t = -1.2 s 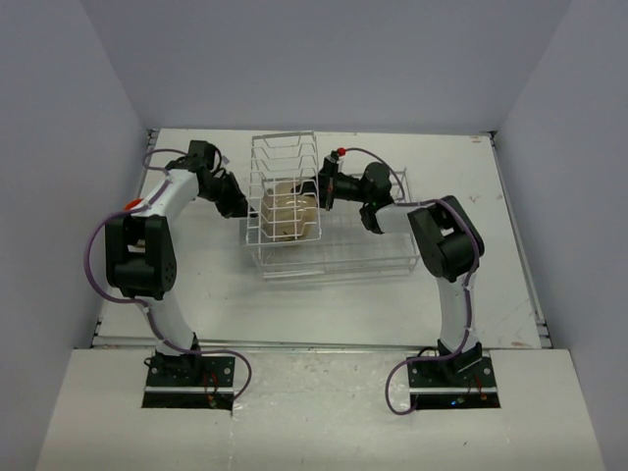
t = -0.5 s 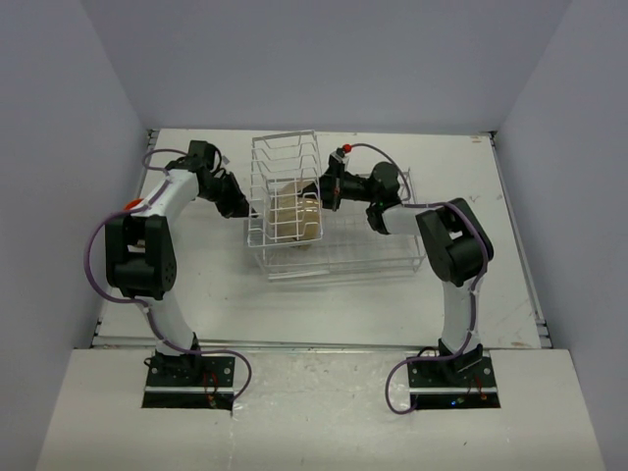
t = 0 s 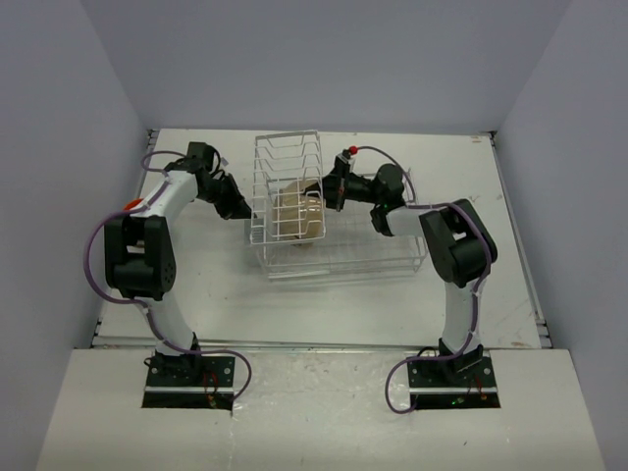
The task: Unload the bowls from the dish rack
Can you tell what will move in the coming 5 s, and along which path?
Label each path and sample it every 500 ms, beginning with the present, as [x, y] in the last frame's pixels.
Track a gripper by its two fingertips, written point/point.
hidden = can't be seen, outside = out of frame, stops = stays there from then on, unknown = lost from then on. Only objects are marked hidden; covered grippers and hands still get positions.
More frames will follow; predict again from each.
tan bowl: [299, 212] [318, 206] [334, 199] [351, 196] [362, 190] [369, 189] [378, 168] [410, 170] [459, 197] [479, 232] [481, 236]
robot's left gripper: [256, 216]/[256, 216] [256, 216]/[256, 216] [255, 216]/[255, 216] [256, 214]/[256, 214] [258, 212]/[258, 212] [258, 212]/[258, 212] [258, 209]/[258, 209] [257, 205]/[257, 205] [259, 206]/[259, 206] [259, 207]/[259, 207] [252, 199]/[253, 198]
robot's right gripper: [303, 192]/[303, 195] [316, 184]/[315, 187] [338, 179]/[337, 181] [359, 179]/[358, 181] [358, 174]/[358, 176] [364, 177]/[365, 179] [370, 155]/[371, 157] [393, 152]/[396, 153] [445, 177]/[448, 178] [454, 218]/[457, 219] [452, 221]/[454, 222]

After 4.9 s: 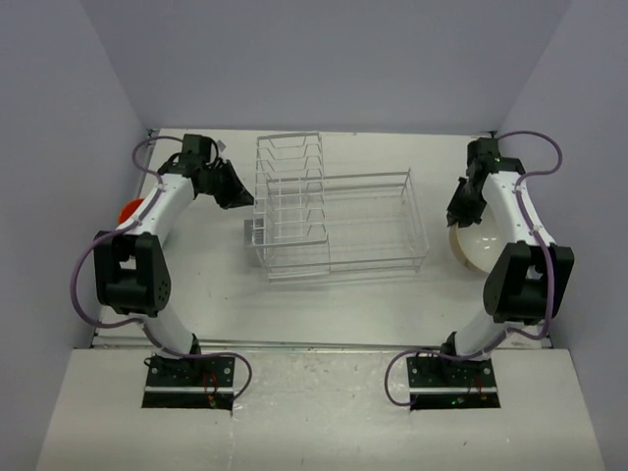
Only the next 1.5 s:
tan bowl: [483, 240] [481, 227] [488, 226] [487, 227]
robot's left gripper: [256, 202]/[256, 202] [244, 195]/[244, 195] [236, 201]/[238, 200] [226, 198]/[235, 192]
robot's right gripper: [452, 226]/[455, 227] [452, 219]/[455, 220] [460, 221]/[463, 222] [438, 199]/[466, 213]

